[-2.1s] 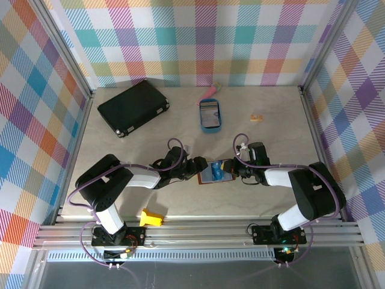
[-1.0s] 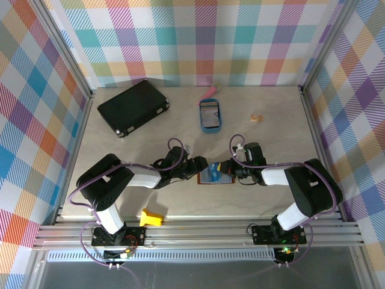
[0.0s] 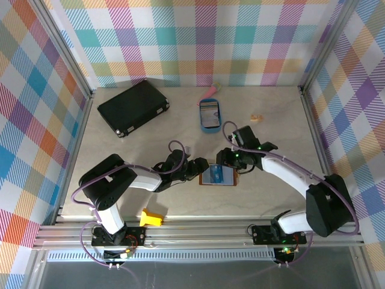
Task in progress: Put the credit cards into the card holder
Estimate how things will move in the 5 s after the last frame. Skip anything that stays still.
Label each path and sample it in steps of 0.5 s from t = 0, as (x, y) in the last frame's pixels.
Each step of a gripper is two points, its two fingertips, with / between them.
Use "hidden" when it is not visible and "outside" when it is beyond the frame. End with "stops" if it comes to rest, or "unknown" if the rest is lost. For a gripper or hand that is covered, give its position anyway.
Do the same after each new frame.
robot's right gripper: (219, 162)/(226, 163) (219, 171)/(228, 172) (217, 174)/(226, 174) (217, 172)/(226, 172) (217, 173)/(225, 173) (215, 173)/(222, 173) (214, 172)/(221, 172) (215, 172)/(223, 172) (215, 174)/(222, 174) (213, 173)/(220, 174) (212, 173)/(218, 174)

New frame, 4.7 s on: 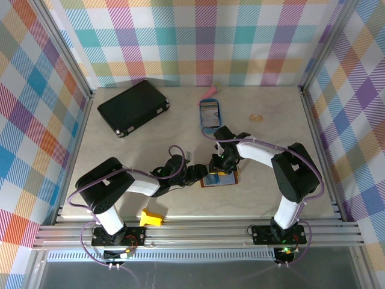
robot's left gripper: (202, 175)/(208, 172) (202, 175)/(208, 172) (200, 176)/(205, 174) (201, 176)/(205, 174) (201, 176)/(203, 175) (198, 174)/(198, 174) (197, 177)/(198, 177) stops

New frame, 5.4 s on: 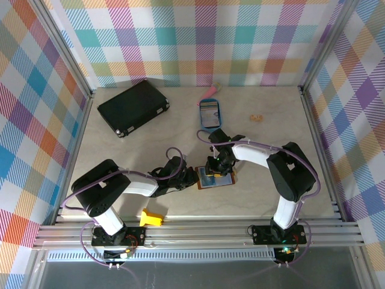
robot's left gripper: (198, 178)/(198, 178) (198, 178)/(198, 177) (198, 177)/(198, 177) (196, 176)/(196, 176) (196, 178)/(196, 178) (197, 178)/(197, 178) (197, 176)/(197, 176) (191, 176)/(199, 174) (191, 178)/(203, 173) stops
robot's right gripper: (209, 175)/(215, 175) (208, 176)/(213, 176) (207, 175)/(213, 175) (206, 169)/(213, 169) (206, 172)/(214, 172) (207, 173)/(212, 173) (209, 168)/(218, 168) (225, 161)/(234, 162) (218, 171)/(228, 171) (222, 169)/(232, 169) (222, 171)/(231, 172)

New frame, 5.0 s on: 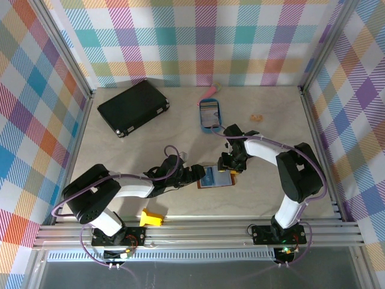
brown leather card holder: (215, 176) (215, 176) (215, 176) (215, 176) (214, 176) (214, 176) (214, 176) (215, 176) (216, 175) (221, 174) (226, 173)
robot's left gripper: (193, 177)/(205, 173) (196, 175)/(207, 171) (195, 175)/(207, 171) (195, 174)/(208, 170) (194, 174)/(207, 170) (192, 174)/(205, 170) (193, 175)/(207, 171) (196, 177)/(209, 173) (198, 173)/(211, 169) (212, 170)/(224, 165) (220, 167)/(231, 163)

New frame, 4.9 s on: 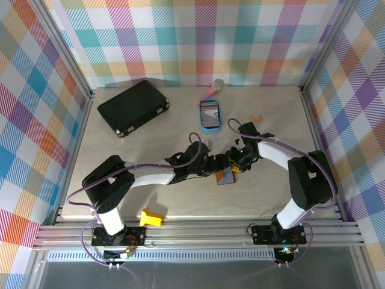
brown leather card holder: (225, 173) (229, 172) (229, 172) (230, 171) (226, 171) (218, 172) (212, 171) stops
robot's left gripper: (218, 168)/(229, 164) (230, 162)/(240, 159) (239, 161)/(248, 158) (244, 161)/(251, 159) (243, 162)/(251, 160) (233, 167)/(241, 164) (226, 165)/(237, 165) (201, 152)/(210, 152) (201, 164)/(201, 164) (207, 169)/(207, 169) (207, 169)/(207, 169)
robot's right gripper: (224, 165)/(232, 169) (237, 159)/(246, 163) (245, 159)/(254, 163) (247, 160)/(256, 164) (252, 161)/(262, 166) (266, 149)/(275, 156) (257, 147)/(266, 153) (244, 149)/(253, 152) (240, 152)/(249, 155) (238, 155)/(246, 158) (226, 167)/(231, 168)

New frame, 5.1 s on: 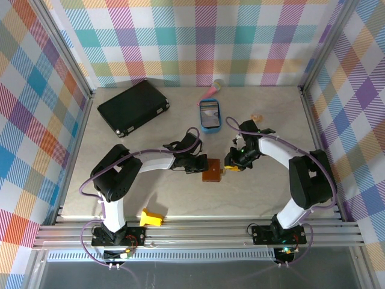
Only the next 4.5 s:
robot's right gripper: (227, 168)/(230, 169) (226, 167)/(229, 168) (224, 167)/(224, 167) (216, 167)/(216, 167) (215, 167)/(215, 167) (215, 168)/(215, 168) (214, 169)/(214, 169) (214, 169)/(214, 169) (213, 169)/(213, 169) (211, 166)/(216, 167)

